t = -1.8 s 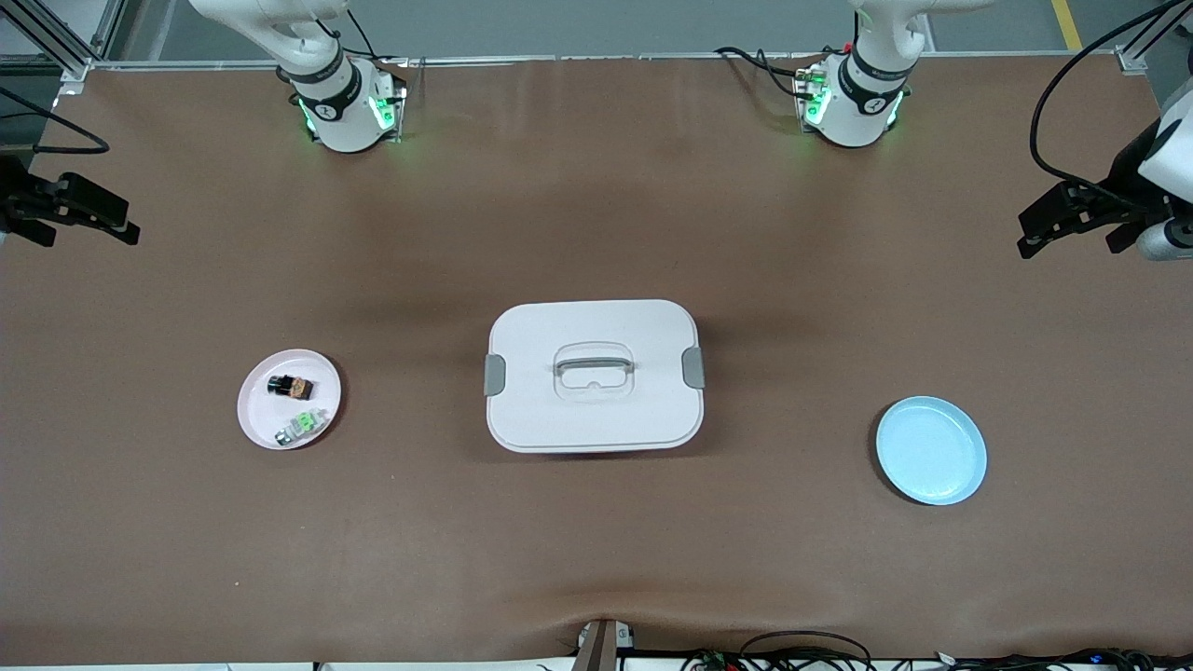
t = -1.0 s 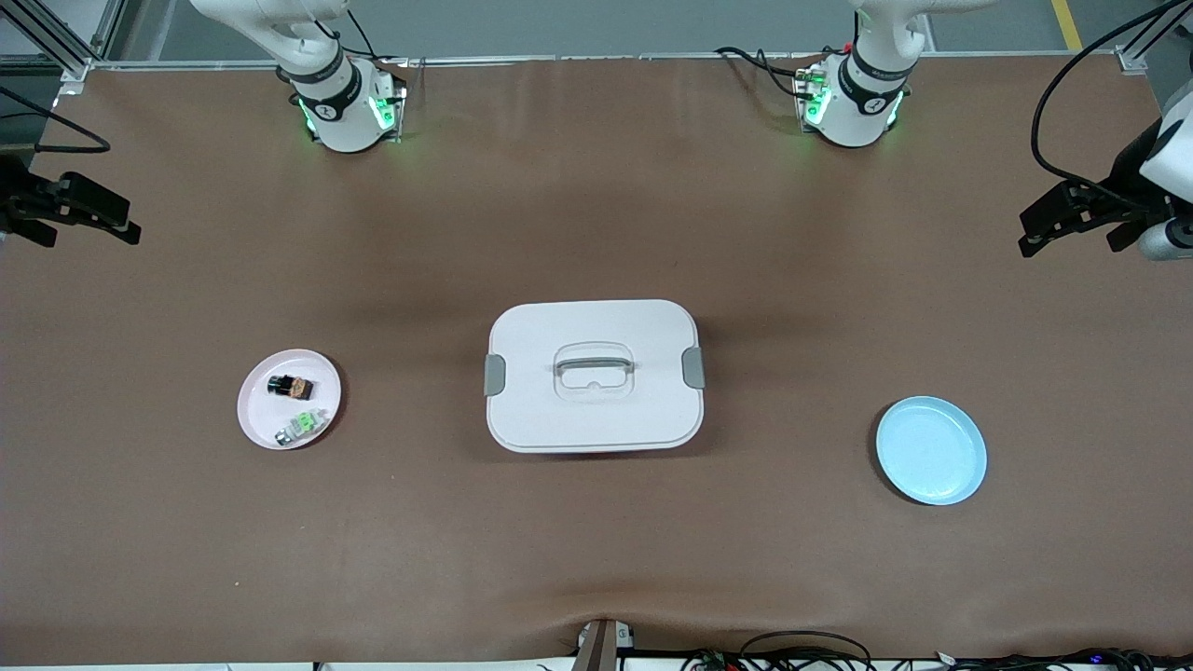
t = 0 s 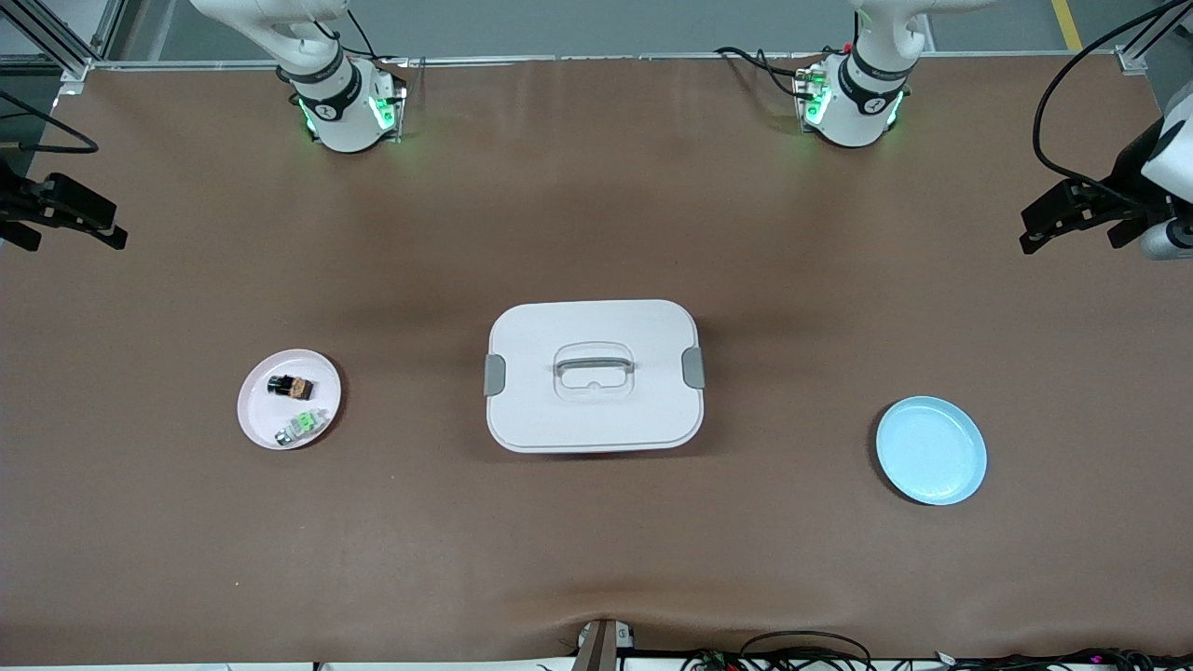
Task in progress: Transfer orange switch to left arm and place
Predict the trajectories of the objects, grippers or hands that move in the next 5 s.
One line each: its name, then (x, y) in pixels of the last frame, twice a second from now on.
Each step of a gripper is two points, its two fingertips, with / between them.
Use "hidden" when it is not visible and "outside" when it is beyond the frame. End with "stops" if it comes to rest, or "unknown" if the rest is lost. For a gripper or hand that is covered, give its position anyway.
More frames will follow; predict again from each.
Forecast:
robot's right gripper: (42, 243)/(122, 242) (37, 249)/(117, 249) (35, 269)/(110, 272) (75, 309)/(143, 313) (147, 344)/(204, 348) (195, 358)/(245, 363) (239, 379)/(287, 383) (249, 386)/(297, 389) (261, 386)/(306, 388) stops

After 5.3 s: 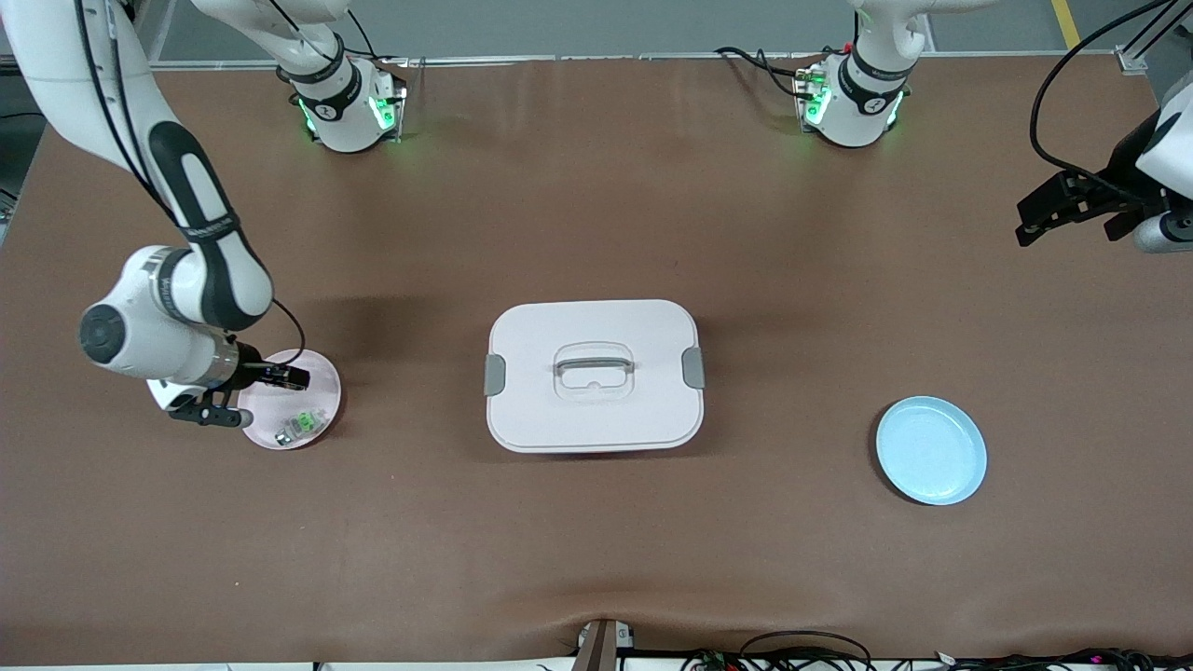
orange and black switch: (289, 376) (276, 352) (297, 334) (343, 321) (408, 315) (549, 304) (606, 297) (652, 292) (686, 292) (720, 291) (725, 292)
robot's left gripper: (1023, 240)/(1103, 235) (1019, 245)/(1099, 240) (1012, 249)/(1092, 244) (1012, 251)/(1091, 246) (1012, 260)/(1090, 256) (1014, 269)/(1094, 265) (961, 277)/(1031, 281) (867, 273)/(923, 289) (803, 307)/(853, 329) (734, 323)/(778, 344) (724, 304)/(768, 325)
robot's right gripper: (271, 377)/(304, 381) (269, 341)/(293, 355) (288, 316)/(299, 350) (352, 297)/(359, 344) (414, 288)/(419, 339) (559, 280)/(562, 332) (608, 267)/(611, 318) (660, 269)/(658, 322) (696, 287)/(693, 340) (728, 272)/(726, 325) (735, 268)/(732, 322)

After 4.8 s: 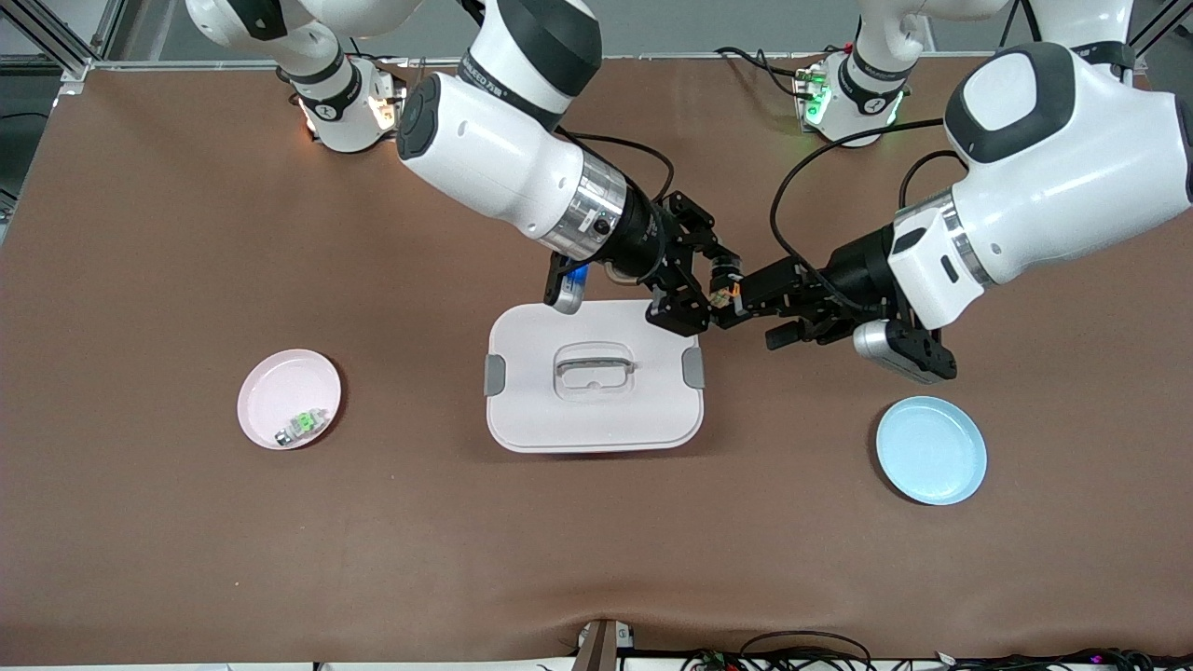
orange and black switch: (723, 289) (730, 297) (734, 301) (736, 304) (738, 309) (751, 331) (809, 367) (870, 403) (918, 435) (935, 452) (941, 458)
robot's left gripper: (723, 320)/(767, 340) (730, 277)/(773, 301) (728, 280)/(768, 302) (722, 284)/(759, 304) (722, 289)/(741, 300) (743, 308)/(761, 317) (797, 346)/(816, 352) (886, 397)/(904, 401) (914, 416)/(932, 422) (936, 440)/(952, 452) (945, 445)/(958, 461)
robot's right gripper: (735, 267)/(732, 321) (735, 271)/(732, 325) (741, 277)/(736, 331) (748, 277)/(740, 332) (750, 279)/(742, 334) (751, 267)/(739, 341) (749, 269)/(738, 343) (699, 278)/(717, 339) (623, 307)/(674, 338) (481, 340)/(547, 340) (330, 368)/(404, 348)

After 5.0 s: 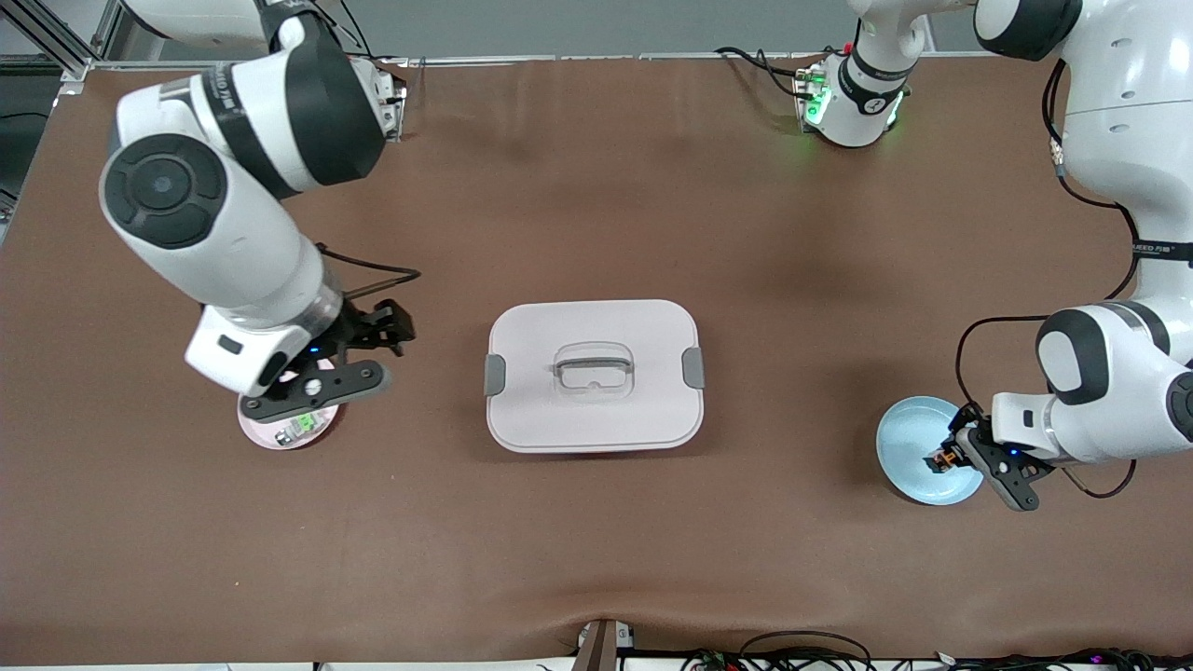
robot's left gripper: (947, 444)/(960, 461) (943, 446)/(950, 464) (940, 446)/(945, 465) (933, 438)/(938, 467) (933, 436)/(961, 486) (929, 450)/(977, 487) (923, 452)/(978, 475) (932, 432)/(995, 435) (972, 389)/(1040, 383) (1025, 287)/(1099, 277) (1013, 228)/(1089, 218)
robot's right gripper: (317, 370)/(392, 350) (170, 363)/(256, 356) (66, 362)/(151, 366) (67, 360)/(150, 365) (37, 340)/(123, 347) (42, 339)/(128, 344) (41, 327)/(126, 331) (51, 303)/(130, 307) (73, 284)/(146, 292) (67, 278)/(138, 287) (65, 275)/(137, 283)

